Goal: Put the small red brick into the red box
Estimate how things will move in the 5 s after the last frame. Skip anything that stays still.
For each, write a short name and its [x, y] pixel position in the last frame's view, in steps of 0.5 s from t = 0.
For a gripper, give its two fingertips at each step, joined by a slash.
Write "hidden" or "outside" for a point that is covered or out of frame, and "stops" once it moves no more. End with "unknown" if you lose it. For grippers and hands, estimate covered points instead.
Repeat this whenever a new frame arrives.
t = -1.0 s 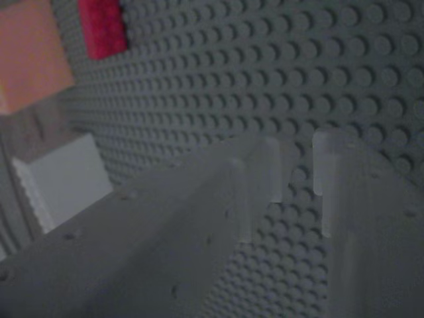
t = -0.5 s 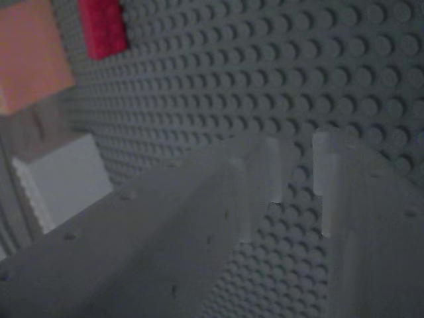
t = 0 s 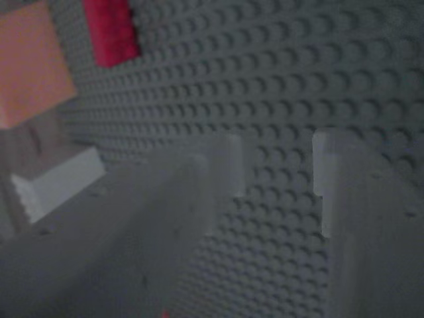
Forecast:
small red brick: [111, 28] [173, 30] [235, 95] [273, 138] [274, 149] [274, 159] hidden hidden hidden hidden hidden
white robot gripper: [248, 156]/[317, 158] [208, 154]/[317, 158] [208, 154]/[317, 158] [214, 155]/[317, 158] [229, 156]/[317, 158] [244, 156]/[317, 158] [259, 158]/[317, 158] [274, 159]/[317, 158] [286, 160]/[317, 158] stops

